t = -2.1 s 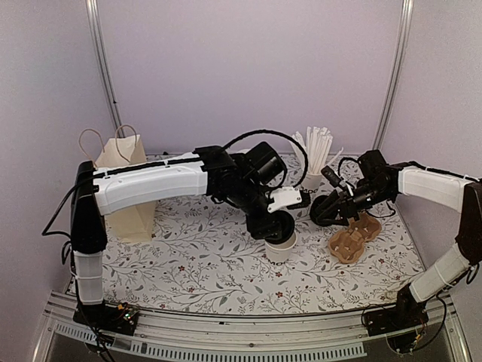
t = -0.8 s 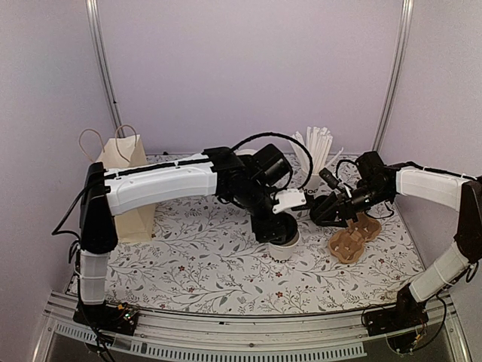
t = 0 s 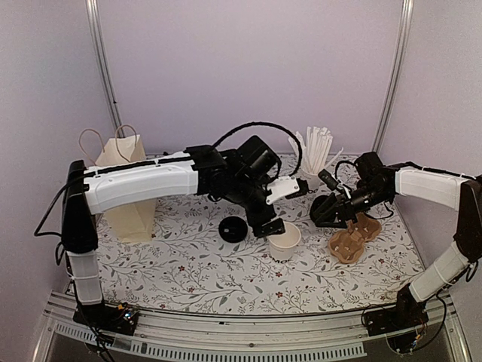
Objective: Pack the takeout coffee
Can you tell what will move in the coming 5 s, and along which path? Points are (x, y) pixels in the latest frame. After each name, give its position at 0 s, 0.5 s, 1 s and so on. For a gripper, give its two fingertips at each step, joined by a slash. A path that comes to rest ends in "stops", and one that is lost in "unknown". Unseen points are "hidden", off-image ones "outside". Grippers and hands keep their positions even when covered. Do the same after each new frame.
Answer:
black plastic cup lid: (233, 229) (231, 229) (230, 228) (230, 228) (230, 228) (233, 210) (256, 127) (259, 132) (259, 134) (255, 132) (253, 130)
robot's left gripper: (272, 200)/(281, 231) (225, 190)/(238, 199) (236, 225)/(245, 234) (236, 234)/(241, 241) (236, 237)/(238, 239) (239, 222)/(241, 224) (261, 133)/(263, 135) (263, 141)/(264, 143) (256, 134)/(256, 135) (252, 129)/(252, 130) (251, 127)/(250, 128)
robot's right gripper: (316, 224)/(315, 215) (315, 226)/(315, 217) (315, 226)/(315, 218) (315, 227)/(315, 218) (315, 227)/(315, 218) (315, 225)/(315, 216) (313, 165)/(313, 148) (278, 154)/(278, 131) (264, 148)/(271, 126) (259, 141)/(266, 123) (256, 143)/(261, 124)

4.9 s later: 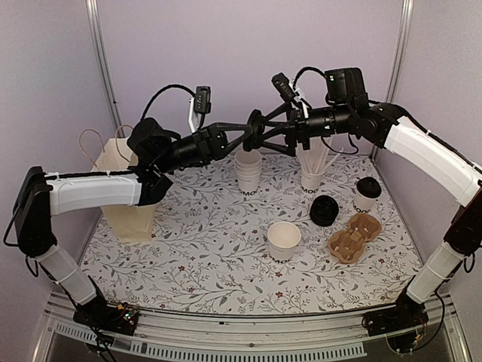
black plastic cup lid: (254, 130) (251, 130) (248, 129) (247, 130) (250, 138) (266, 166) (289, 206) (293, 223) (291, 231) (289, 235) (285, 235)
robot's left gripper: (251, 127)/(250, 128) (247, 129)/(247, 129) (242, 124)/(242, 124) (244, 126)/(244, 127) (244, 128)/(243, 128) (215, 148)/(232, 147) (225, 190)/(246, 192) (242, 224)/(263, 226) (256, 226)/(275, 227) (253, 226)/(273, 226) (239, 234)/(260, 234)
robot's right gripper: (256, 142)/(261, 124) (255, 139)/(260, 120) (247, 144)/(255, 124) (245, 138)/(253, 122) (245, 138)/(252, 125) (269, 178)/(273, 157) (293, 218)/(289, 197) (297, 231)/(292, 211) (294, 241)/(288, 221) (291, 245)/(284, 224) (291, 243)/(283, 221)

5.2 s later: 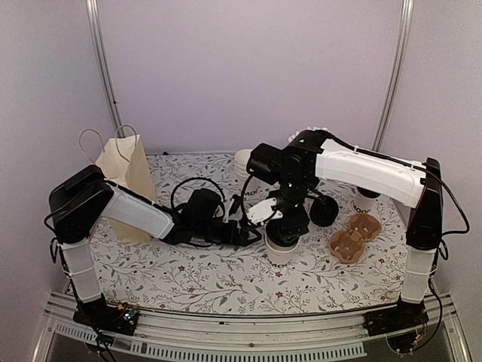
robot's left gripper: (240, 237)/(261, 237) (242, 240)/(262, 240) (245, 240)/(264, 241) (246, 241)/(265, 242) (247, 241)/(266, 242) (249, 241)/(268, 243) (250, 242)/(268, 244) (250, 242)/(268, 244) (235, 236)/(257, 237) (228, 198)/(248, 213) (264, 196)/(276, 221)
robot's right gripper: (287, 241)/(279, 218) (289, 245)/(279, 223) (291, 242)/(281, 220) (292, 248)/(281, 225) (293, 246)/(282, 222) (291, 249)/(281, 225) (290, 248)/(279, 223) (290, 249)/(278, 223) (294, 246)/(282, 217) (314, 232)/(312, 207) (303, 234)/(303, 211)

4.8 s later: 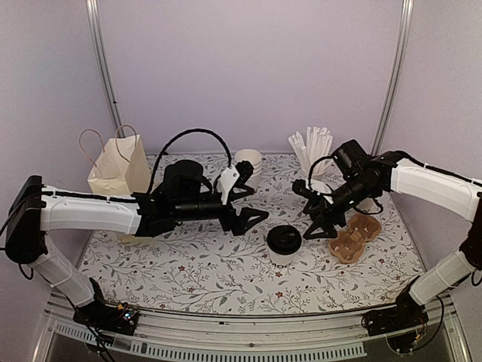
black plastic cup lid: (284, 239) (284, 239) (284, 239) (285, 238) (285, 237) (285, 235) (284, 233) (283, 231) (281, 231) stops
robot's left gripper: (253, 192)/(268, 216) (273, 208)/(283, 239) (284, 213)/(291, 245) (286, 215)/(293, 245) (287, 214)/(296, 242) (284, 219)/(293, 246) (285, 220)/(292, 242) (284, 217)/(293, 237) (281, 219)/(290, 239) stops
robot's right gripper: (305, 237)/(305, 213) (307, 231)/(308, 211) (308, 229)/(308, 209) (308, 230)/(308, 209) (307, 231)/(308, 211) (307, 231)/(307, 211) (307, 232)/(307, 212) (305, 233)/(307, 218) (299, 230)/(301, 225) (296, 234)/(297, 232) (297, 227)/(298, 223)

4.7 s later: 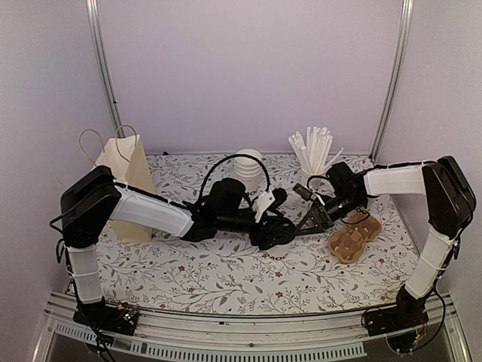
robot's left gripper: (281, 219)/(290, 239) (280, 221)/(290, 243) (281, 220)/(292, 246) (269, 206)/(286, 221) (261, 215)/(277, 224) (266, 220)/(280, 226) (268, 222)/(277, 226) (268, 223)/(276, 226) (272, 224)/(278, 229) (277, 229)/(280, 234) (278, 228)/(282, 233)
robot's right gripper: (296, 233)/(297, 231) (299, 223)/(299, 217) (299, 224)/(299, 217) (299, 223)/(300, 217) (294, 237)/(295, 232) (290, 239)/(294, 232) (288, 239)/(293, 234) (286, 241)/(289, 240) (289, 232)/(293, 228) (293, 229)/(298, 226) (294, 228)/(299, 225)

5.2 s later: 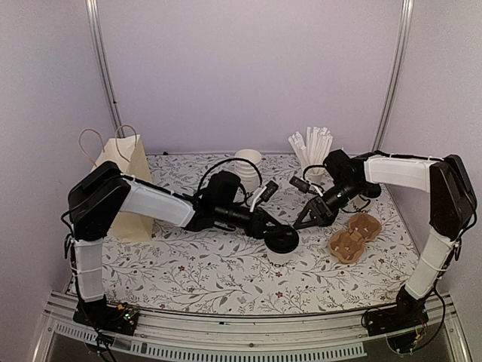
robot's left gripper: (280, 227)/(285, 232) (281, 227)/(286, 232) (281, 227)/(287, 232) (281, 226)/(287, 232) (281, 225)/(288, 231) (278, 214)/(291, 225) (251, 218)/(265, 222) (256, 235)/(265, 234) (261, 239)/(268, 238) (262, 239)/(269, 237) (265, 244)/(271, 241)
robot's right gripper: (295, 227)/(299, 224) (298, 233)/(300, 232) (301, 231)/(304, 231) (300, 235)/(303, 235) (300, 234)/(304, 235) (302, 224)/(306, 220) (296, 233)/(296, 209) (284, 248)/(280, 218) (283, 252)/(280, 224) (281, 250)/(279, 225) (282, 254)/(282, 228)

